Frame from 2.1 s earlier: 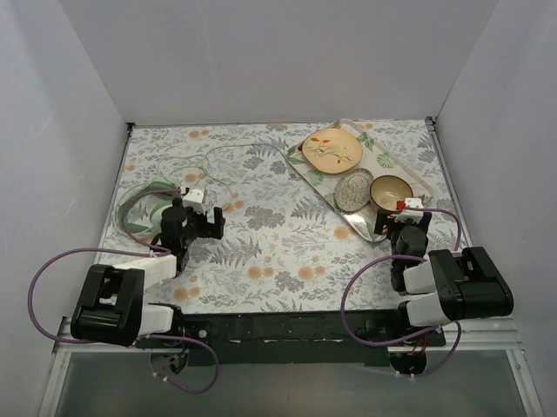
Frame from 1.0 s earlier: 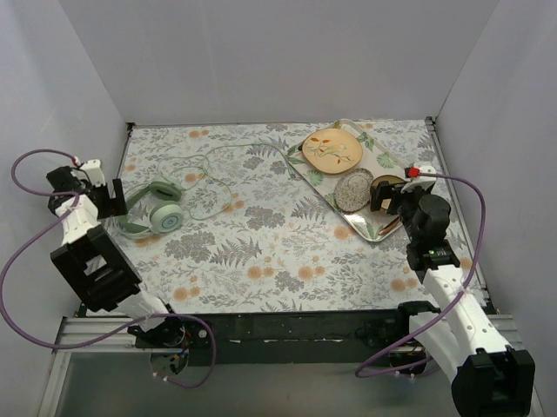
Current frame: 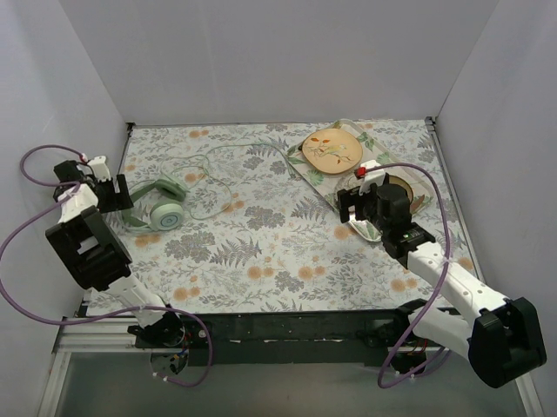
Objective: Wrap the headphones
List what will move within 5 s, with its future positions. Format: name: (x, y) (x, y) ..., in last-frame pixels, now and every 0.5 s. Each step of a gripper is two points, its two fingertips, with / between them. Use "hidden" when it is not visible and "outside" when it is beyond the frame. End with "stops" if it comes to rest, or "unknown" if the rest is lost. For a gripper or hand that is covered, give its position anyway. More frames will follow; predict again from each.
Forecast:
mint green wired headphones: (153, 207) (156, 207) (169, 207) (201, 196) (203, 198) (213, 205) (219, 205) (225, 206) (237, 196) (240, 156) (237, 127)
robot's left gripper: (109, 209)/(132, 205) (117, 218)/(134, 214) (145, 212)/(147, 212) (169, 180)/(172, 180) (171, 182)/(174, 182) (179, 190)/(193, 193) (183, 191)/(187, 192) (192, 198)/(195, 199) (209, 186)/(212, 187) (207, 138)/(210, 139) (196, 110)/(199, 111)
robot's right gripper: (337, 201)/(365, 190) (330, 204)/(357, 191) (310, 206)/(335, 190) (221, 194)/(243, 171) (221, 201)/(243, 183) (237, 198)/(245, 190) (238, 201)/(245, 192) (227, 208)/(242, 182) (274, 174)/(293, 149) (267, 190)/(283, 167) (239, 197)/(253, 175)

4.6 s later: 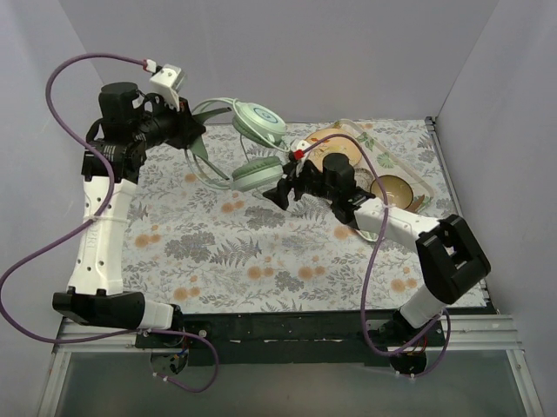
mint green wired headphones: (239, 145) (236, 123) (232, 104) (229, 94) (227, 83) (220, 109) (213, 144) (227, 173) (248, 192) (262, 176) (260, 130)
robot's left gripper: (203, 127)/(206, 128) (195, 109)/(199, 110) (188, 88)/(191, 89) (184, 82)/(188, 82) (177, 76)/(181, 76) (154, 80)/(158, 80) (154, 123)/(157, 123) (188, 155)/(191, 157) (218, 170)/(221, 172) (228, 150)/(231, 153) (214, 102)/(218, 104)
robot's right gripper: (262, 193)/(277, 171) (241, 195)/(255, 175) (240, 198)/(255, 182) (215, 206)/(229, 194) (229, 216)/(229, 216) (242, 246)/(242, 246) (245, 239)/(245, 239) (278, 153)/(278, 153) (298, 128)/(298, 128) (278, 148)/(279, 146) (245, 177)/(250, 171)

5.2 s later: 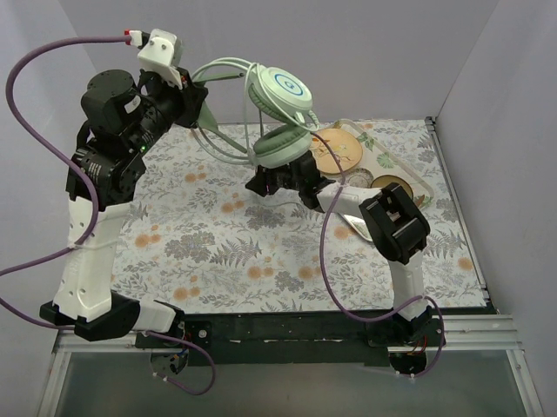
mint green wired headphones: (257, 113) (250, 76) (217, 60) (201, 68) (193, 80) (196, 100) (228, 157) (257, 174) (274, 182) (285, 170) (278, 117)
robot's left gripper: (204, 87)/(208, 88) (186, 52)/(190, 53) (155, 45)/(160, 45) (140, 71)/(144, 71) (131, 71)/(135, 71) (126, 76)/(129, 75) (179, 140)/(181, 141) (217, 136)/(220, 139) (246, 150)/(249, 153) (253, 135)/(256, 138) (230, 80)/(234, 82)
robot's right gripper: (245, 185)/(251, 180) (249, 207)/(252, 205) (249, 236)/(249, 236) (245, 258)/(245, 258) (268, 247)/(268, 247) (270, 248)/(270, 248) (286, 189)/(286, 189) (331, 102)/(331, 102) (350, 90)/(350, 90) (313, 117)/(313, 117) (274, 172)/(279, 166)

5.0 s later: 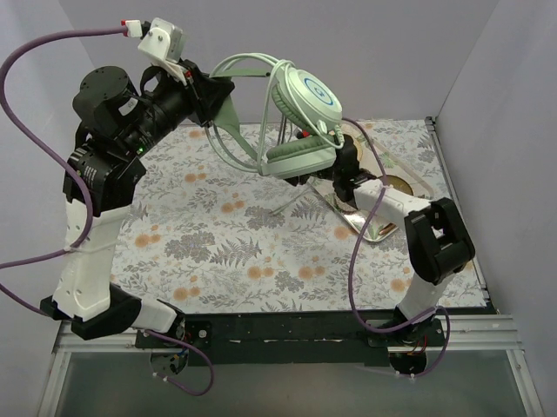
mint green wired headphones: (278, 117) (273, 92) (268, 79) (252, 70) (232, 99) (226, 145) (252, 179) (273, 187) (280, 184) (289, 153) (288, 131)
robot's left gripper: (230, 80)/(234, 82) (216, 61)/(221, 62) (203, 51)/(208, 52) (187, 39)/(191, 39) (171, 77)/(175, 78) (187, 118)/(190, 120) (215, 138)/(217, 141) (245, 152)/(248, 155) (254, 146)/(257, 149) (251, 120)/(255, 122) (243, 98)/(247, 100)
robot's right gripper: (274, 172)/(279, 166) (268, 196)/(276, 192) (272, 198)/(272, 197) (252, 251)/(253, 249) (260, 259)/(262, 256) (304, 187)/(307, 184) (330, 113)/(333, 111) (348, 88)/(351, 86) (321, 119)/(324, 117) (278, 162)/(280, 159) (280, 178)/(287, 172)

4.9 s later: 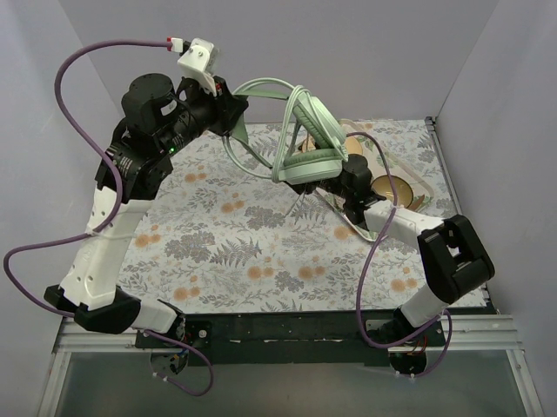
mint green wired headphones: (289, 132) (285, 125) (283, 119) (259, 101) (244, 150) (257, 199) (269, 208) (272, 209) (266, 210) (263, 210) (251, 201)
robot's left gripper: (244, 99)/(248, 101) (238, 93)/(243, 94) (236, 92)/(240, 93) (206, 78)/(211, 78) (197, 132)/(201, 133) (226, 175)/(229, 177) (245, 182)/(248, 184) (247, 181)/(250, 183) (241, 181)/(244, 183) (236, 182)/(239, 184) (221, 179)/(224, 181)
robot's right gripper: (280, 176)/(286, 169) (284, 188)/(295, 181) (293, 185)/(294, 185) (255, 213)/(255, 213) (264, 239)/(264, 238) (286, 185)/(286, 184) (297, 181)/(298, 181) (292, 186)/(294, 183) (289, 198)/(295, 189) (294, 208)/(309, 190) (305, 217)/(321, 201)

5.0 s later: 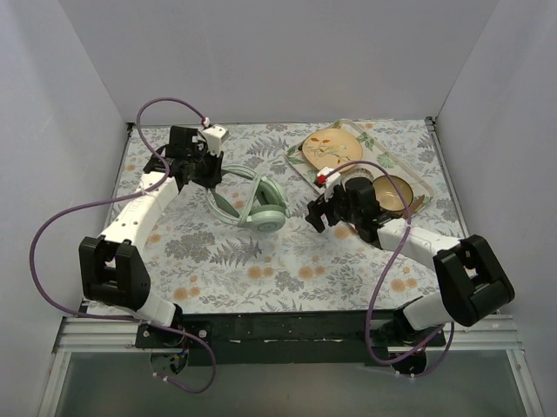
mint green wired headphones: (250, 201) (200, 180) (177, 182) (172, 185) (170, 186) (168, 183) stops
robot's left gripper: (219, 179)/(222, 180) (165, 179)/(168, 178) (143, 192)/(146, 191) (135, 201)/(150, 192) (134, 184)/(148, 179) (148, 175)/(158, 173) (152, 169)/(162, 167) (145, 171)/(157, 169) (137, 162)/(155, 160) (180, 172)/(208, 180) (188, 218)/(215, 230)
robot's right gripper: (305, 217)/(322, 201) (307, 212)/(324, 195) (307, 214)/(324, 197) (307, 214)/(324, 196) (306, 213)/(324, 195) (308, 215)/(325, 197) (307, 216)/(325, 197) (307, 217)/(324, 199) (307, 217)/(324, 198) (332, 202)/(359, 191) (345, 208)/(374, 201)

